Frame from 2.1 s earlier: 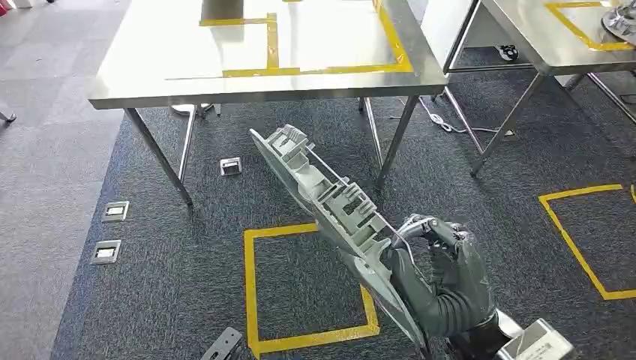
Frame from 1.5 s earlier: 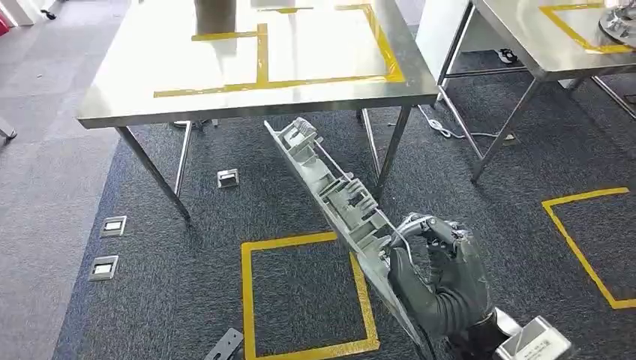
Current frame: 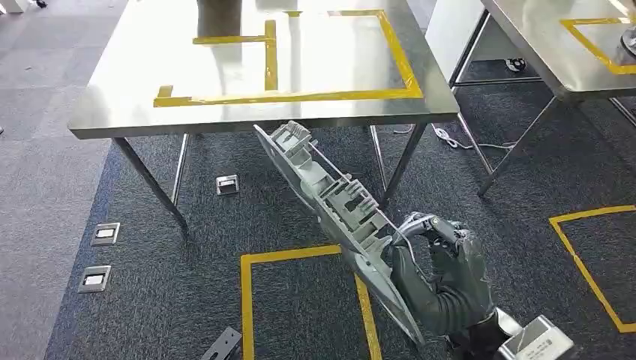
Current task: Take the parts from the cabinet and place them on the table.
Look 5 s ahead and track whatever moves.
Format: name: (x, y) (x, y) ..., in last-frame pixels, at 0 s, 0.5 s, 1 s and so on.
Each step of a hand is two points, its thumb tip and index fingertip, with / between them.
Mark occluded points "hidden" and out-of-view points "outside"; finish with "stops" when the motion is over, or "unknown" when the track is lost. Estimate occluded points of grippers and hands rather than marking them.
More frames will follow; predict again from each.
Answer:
silver plastic hubcap: (342, 223) (343, 223) (342, 220) (339, 223) (339, 225) (342, 223) (344, 222) (351, 215) (360, 181) (353, 162) (337, 173)
right robot hand: (396, 249)/(395, 239) (400, 252)/(399, 242) (397, 251)/(395, 241) (393, 251)/(393, 241) (393, 252)/(394, 241) (392, 252)/(394, 241) (393, 251)/(395, 240) (401, 241)/(402, 230) (418, 208)/(416, 196) (418, 188)/(415, 177) (416, 193)/(412, 184)

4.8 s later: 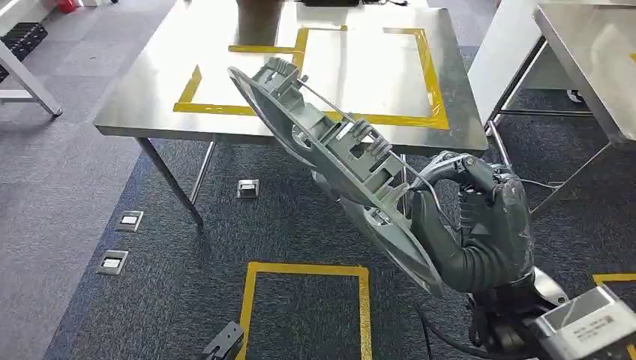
silver plastic hubcap: (340, 172) (332, 175) (324, 177) (325, 165) (318, 170) (322, 163) (318, 162) stops
right robot hand: (417, 193)/(413, 184) (413, 194)/(409, 185) (408, 196)/(404, 186) (401, 190)/(397, 180) (407, 189)/(401, 180) (397, 187)/(394, 177) stops

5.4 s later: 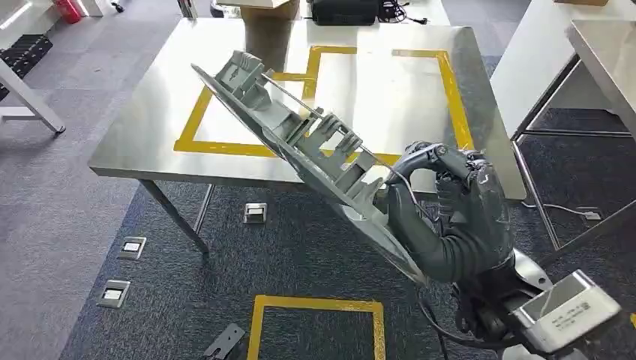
silver plastic hubcap: (315, 164) (318, 164) (317, 167) (318, 165) (321, 167) (325, 166) (327, 166) (327, 167) stops

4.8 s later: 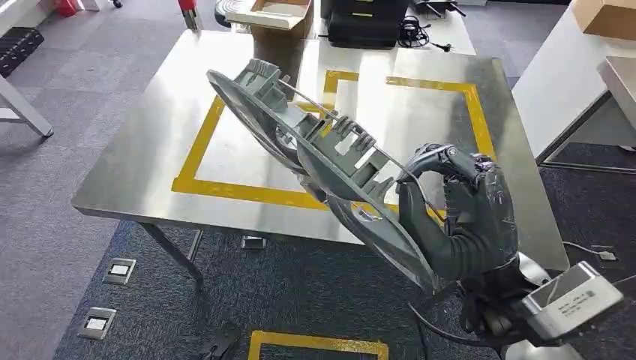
silver plastic hubcap: (326, 174) (334, 166) (354, 157) (374, 147) (389, 144) (382, 163) (374, 168) (372, 186) (372, 186) (374, 186) (379, 187)
right robot hand: (407, 185)/(401, 177) (400, 182)/(396, 173) (401, 162)/(402, 149) (402, 143)/(407, 126) (402, 139)/(409, 120) (369, 169)/(373, 155) (357, 170)/(361, 153) (358, 163)/(361, 135) (415, 148)/(402, 102) (495, 158)/(465, 84) (538, 183)/(494, 91)

